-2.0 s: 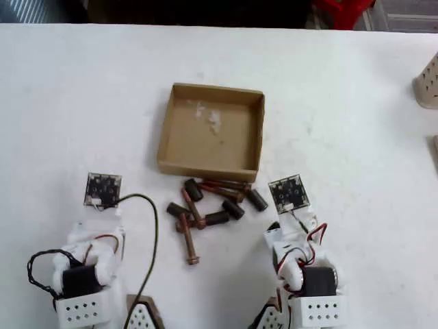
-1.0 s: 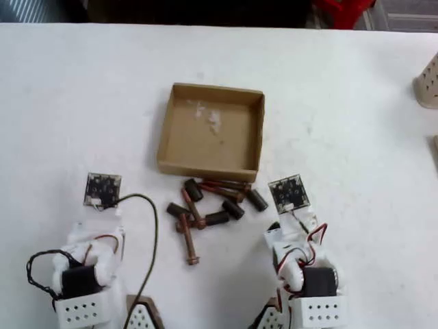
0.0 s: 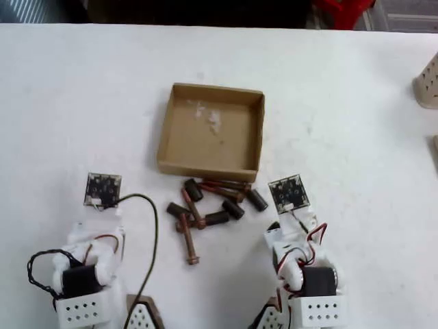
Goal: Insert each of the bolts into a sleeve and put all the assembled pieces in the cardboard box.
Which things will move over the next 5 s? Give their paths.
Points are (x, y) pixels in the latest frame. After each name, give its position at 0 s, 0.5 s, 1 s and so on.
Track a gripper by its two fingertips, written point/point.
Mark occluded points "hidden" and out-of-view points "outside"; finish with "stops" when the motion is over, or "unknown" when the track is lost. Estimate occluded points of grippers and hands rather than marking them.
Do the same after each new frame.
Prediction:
left gripper: (107, 228)/(114, 228) (107, 228)/(114, 228) (105, 219)/(112, 220) (100, 204)/(107, 204) (95, 189)/(103, 189) (98, 184)/(106, 183) (101, 189)/(109, 187) (102, 190)/(116, 188) (101, 189)/(125, 185) (101, 189)/(128, 184) (101, 189)/(129, 184)
right gripper: (276, 223)/(283, 220) (276, 226)/(283, 223) (278, 226)/(285, 223) (284, 223)/(292, 221) (292, 220)/(299, 219) (292, 220)/(300, 219) (280, 214)/(289, 211) (268, 210)/(279, 204) (254, 206)/(270, 196) (249, 204)/(266, 193) (250, 204)/(264, 195)

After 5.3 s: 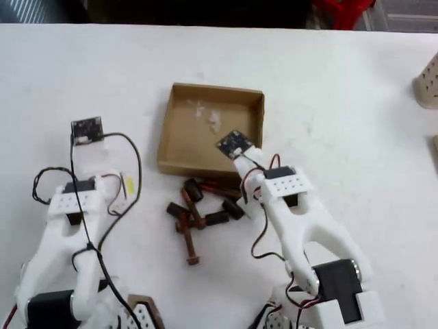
rusty bolt: (189, 240) (189, 240) (189, 240) (189, 240) (189, 240) hidden hidden (119, 198) (83, 178) (71, 179) (71, 180)
black sleeve: (217, 218) (217, 218) (217, 218) (217, 218) (217, 218) (212, 209) (209, 204) stops
rusty bolt with red tip: (193, 208) (193, 208) (193, 208) (193, 208) hidden hidden hidden (188, 199) stops
rusty bolt: (196, 223) (196, 223) (196, 223) hidden hidden hidden hidden (192, 215) stops
left gripper: (101, 189)/(129, 184) (127, 200)/(152, 203) (152, 211)/(174, 222) (172, 217)/(195, 229) (177, 221)/(203, 231) (180, 222)/(197, 229) (159, 207)/(168, 209) (113, 185)/(123, 183) (74, 175)/(88, 168) (62, 177)/(80, 180) (66, 174)/(74, 200)
right gripper: (250, 204)/(263, 195) (263, 204)/(276, 196) (276, 204)/(289, 197) (284, 204)/(297, 197) (284, 204)/(297, 197) (284, 204)/(297, 197) (284, 204)/(297, 197) (284, 204)/(297, 197) (284, 204)/(297, 197) (284, 204)/(297, 197) (288, 203)/(301, 197)

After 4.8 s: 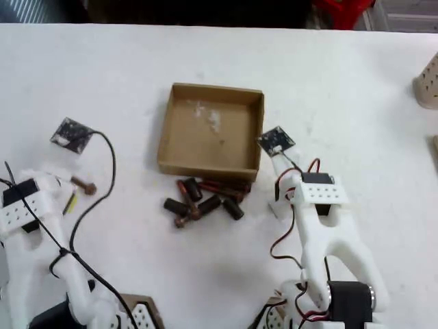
rusty bolt: (71, 179) (70, 181) hidden hidden hidden hidden hidden hidden hidden (92, 151) (87, 167)
left gripper: (62, 175)/(73, 197) (70, 173)/(77, 204) (77, 180)/(89, 204) (79, 168)/(92, 191) (85, 149)/(100, 161) (82, 139)/(99, 153) (76, 132)/(94, 146) (79, 135)/(95, 144) (84, 141)/(97, 144) (85, 147)/(95, 146) (80, 160)/(90, 158)
right gripper: (284, 204)/(297, 197) (293, 202)/(306, 197) stops

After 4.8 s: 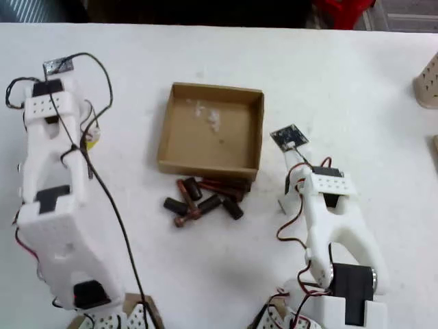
black sleeve: hidden hidden hidden hidden (229, 157) (211, 160) (194, 158) (181, 159) (159, 187) (155, 199) (154, 200)
rusty bolt: (87, 155) (87, 186) (81, 191) (81, 191) (81, 190) (82, 189) (82, 188) (82, 188) (82, 186) hidden (53, 125)
left gripper: (81, 149)/(91, 148) (79, 175)/(88, 173) (73, 180)/(83, 178) (73, 180)/(83, 178) (74, 179)/(83, 177) (75, 178)/(85, 176) (75, 178)/(85, 176) (75, 178)/(85, 176) (74, 174)/(84, 172) (71, 159)/(80, 156) (51, 126)/(62, 122)
right gripper: (291, 204)/(304, 199) (291, 204)/(304, 199) (289, 194)/(303, 190) (269, 167)/(284, 163) (220, 163)/(235, 157) (204, 164)/(218, 158) (186, 163)/(201, 156) (173, 165)/(188, 157) (152, 192)/(166, 183) (148, 204)/(162, 195) (147, 205)/(160, 196)

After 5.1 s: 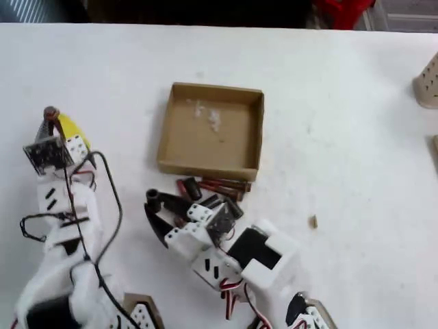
black sleeve: (153, 199) (153, 199) (157, 198) (176, 191) (190, 187) (193, 186) hidden hidden hidden hidden hidden
rusty bolt: (53, 125) (89, 127) (107, 129) (147, 139) (173, 148) (179, 149) (183, 146) (188, 149) (189, 158) (191, 173) (194, 179)
left gripper: (47, 119)/(58, 114) (83, 125)/(95, 122) (102, 129)/(114, 126) (141, 137)/(154, 137) (167, 146)/(181, 148) (174, 147)/(188, 149) (177, 144)/(192, 146) (182, 146)/(195, 149) (183, 154)/(196, 156) (185, 167)/(197, 170) (183, 167)/(209, 173)
right gripper: (146, 204)/(160, 195) (146, 204)/(160, 195) (150, 203)/(164, 194) (169, 195)/(184, 187) (184, 191)/(197, 182) (186, 190)/(200, 182) (186, 190)/(200, 182) (186, 190)/(200, 182) (186, 190)/(200, 182) (187, 190)/(201, 182) (188, 188)/(203, 180)

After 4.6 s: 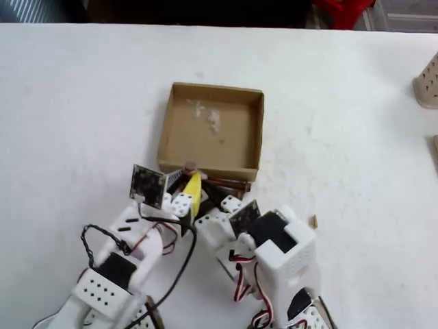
black sleeve: hidden hidden (197, 184) (198, 183) (205, 176) (220, 162) (234, 150) (240, 144) (240, 144) (240, 145) hidden
rusty bolt: (191, 176) (195, 180) (198, 183) (199, 183) (205, 175) (220, 161) (234, 149) (240, 143) (240, 143) (240, 143) hidden
left gripper: (185, 169)/(198, 173) (182, 166)/(211, 173) (170, 159)/(212, 165) (126, 150)/(158, 147) (103, 171)/(115, 169) (97, 195)/(106, 194) (98, 199)/(106, 198) (98, 200)/(106, 199) (99, 202)/(107, 201) stops
right gripper: (187, 190)/(201, 182) (188, 188)/(204, 180) (190, 186)/(205, 178) (190, 184)/(206, 177) (196, 177)/(212, 171) (212, 163)/(228, 158) (226, 151)/(242, 146) (232, 145)/(248, 140) (233, 145)/(248, 141) (233, 145)/(248, 141) (235, 147)/(251, 143)

